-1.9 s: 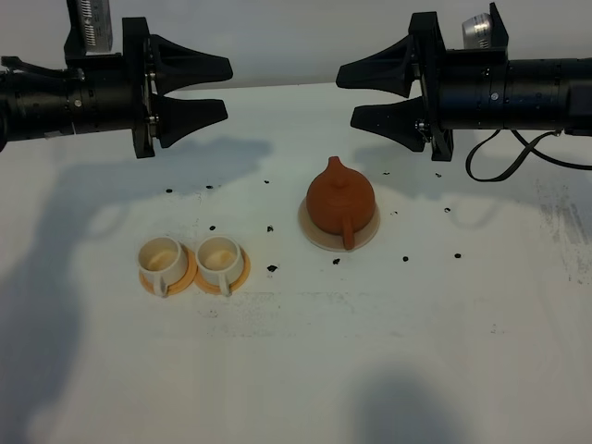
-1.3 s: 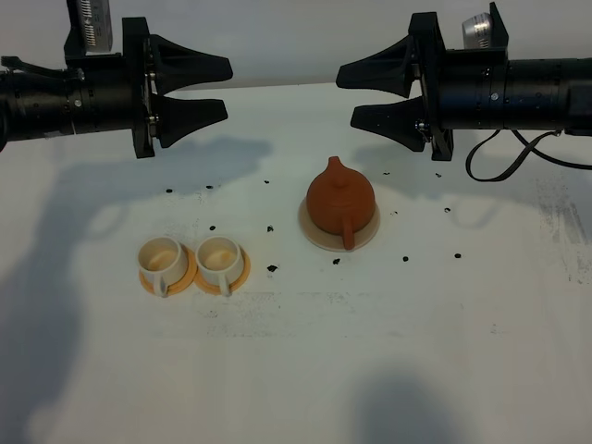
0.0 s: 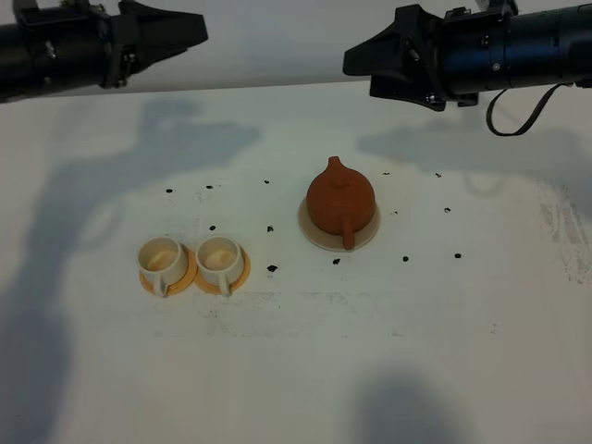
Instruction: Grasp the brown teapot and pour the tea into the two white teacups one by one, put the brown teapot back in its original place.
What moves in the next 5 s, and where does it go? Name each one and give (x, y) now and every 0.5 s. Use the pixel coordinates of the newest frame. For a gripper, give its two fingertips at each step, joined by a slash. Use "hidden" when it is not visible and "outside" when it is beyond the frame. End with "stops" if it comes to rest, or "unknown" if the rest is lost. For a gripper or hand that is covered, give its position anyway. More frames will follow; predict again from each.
left gripper: (205, 27)/(198, 39) (152, 29)/(145, 39) (74, 61)/(58, 79) outside outside outside outside outside outside outside outside
right gripper: (345, 64)/(371, 87) (365, 85)/(393, 101) (381, 113)/(412, 121) (374, 141)/(405, 147) (363, 169)/(393, 174) (357, 191)/(387, 195) (362, 197)/(393, 200) (360, 195)/(392, 199) (357, 192)/(389, 197) (354, 189)/(386, 196) (345, 210)/(378, 206)

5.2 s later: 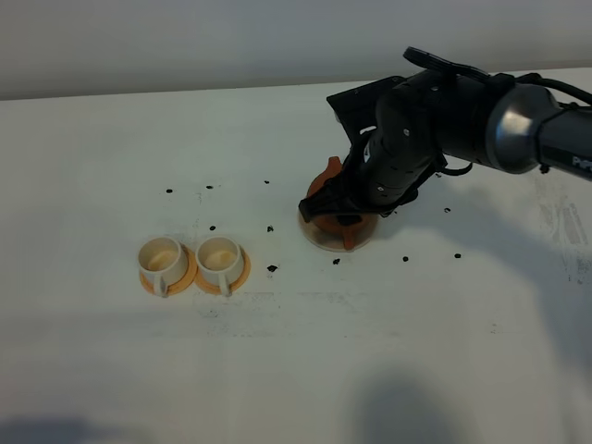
brown teapot: (340, 201) (340, 201) (340, 201) (340, 201) (340, 201) (340, 201) (340, 201) (338, 198) (336, 196) (333, 193) (328, 184)
right gripper: (340, 220)/(374, 212) (338, 226)/(369, 218) (335, 227)/(367, 221) (336, 230)/(366, 224) (337, 232)/(366, 226) (339, 236)/(360, 231) (343, 236)/(354, 233) (346, 233)/(356, 230) (348, 230)/(358, 227) (350, 226)/(359, 222) (351, 214)/(360, 210)

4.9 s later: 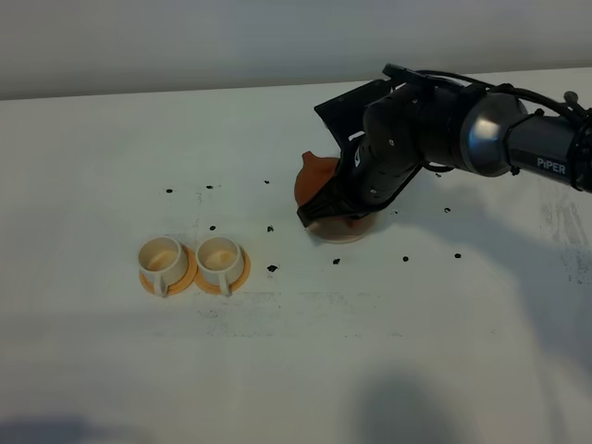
brown teapot: (328, 190) (327, 167) (298, 192) (281, 223) (278, 241) (277, 256) (274, 264) (272, 259) (271, 251) (271, 242) (269, 236)
right gripper: (351, 219)/(360, 215) (351, 200)/(361, 195) (327, 224)/(335, 218) (312, 251)/(319, 245) (311, 264)/(317, 257) (312, 272)/(317, 265) (309, 276)/(314, 269) (307, 271)/(312, 263) (307, 262)/(311, 255) (306, 253)/(309, 246) (304, 245)/(307, 238)

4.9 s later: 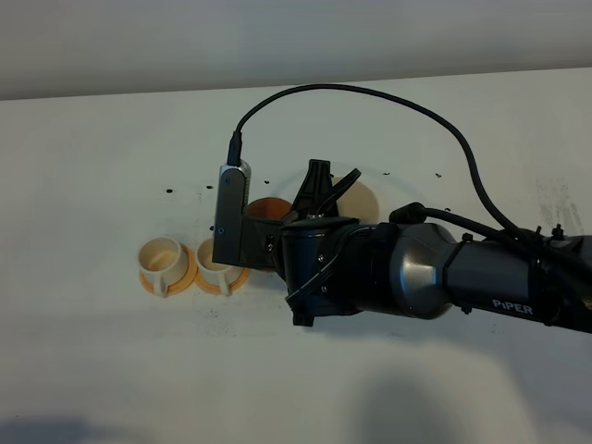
brown teapot: (269, 236) (267, 235) (267, 230) (264, 230) (263, 229) (264, 224) (266, 219) stops
right gripper: (304, 246)/(308, 239) (302, 243)/(305, 236) (301, 237)/(304, 230) (298, 235)/(301, 228) (296, 233)/(298, 226) (297, 229)/(298, 221) (297, 223)/(299, 216) stops

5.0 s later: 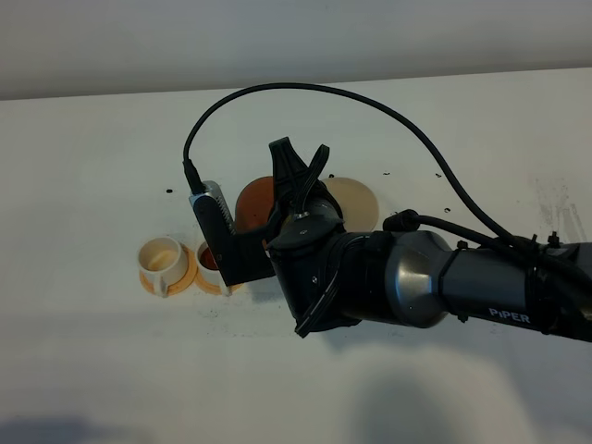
brown teapot: (268, 216) (268, 216) (271, 224) (276, 239) (282, 254) (279, 253) (279, 257) (283, 241) (246, 211) (233, 221) (219, 219)
right gripper: (299, 219)/(301, 212) (299, 219)/(301, 212) (302, 232)/(305, 224) (309, 254)/(314, 247) (316, 276)/(322, 269) (311, 280)/(319, 273) (311, 284)/(319, 277) (315, 267)/(323, 261) (282, 232)/(288, 225) (270, 234)/(274, 227) (256, 228)/(259, 221)

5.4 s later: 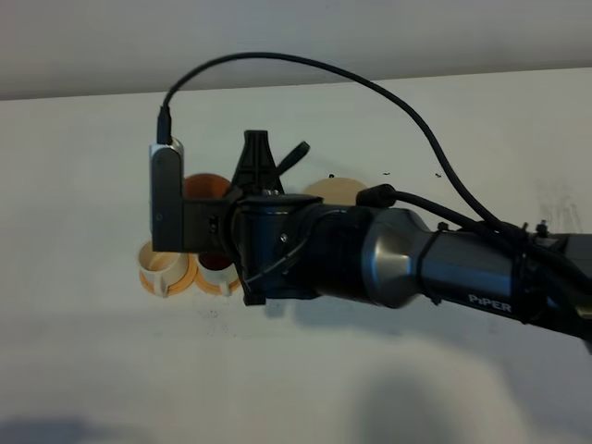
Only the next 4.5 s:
brown teapot: (205, 213) (202, 210) (199, 203) (198, 214) (199, 216) (199, 216) (199, 214) (195, 211) (191, 208) (191, 207)
right gripper: (242, 220)/(245, 213) (237, 215)/(239, 208) (233, 207)/(235, 200) (230, 216)/(232, 209) (230, 216)/(232, 209) (230, 215)/(231, 207) (229, 212)/(229, 204) (224, 207)/(224, 199) (219, 202)/(219, 195) (218, 201)/(218, 194)

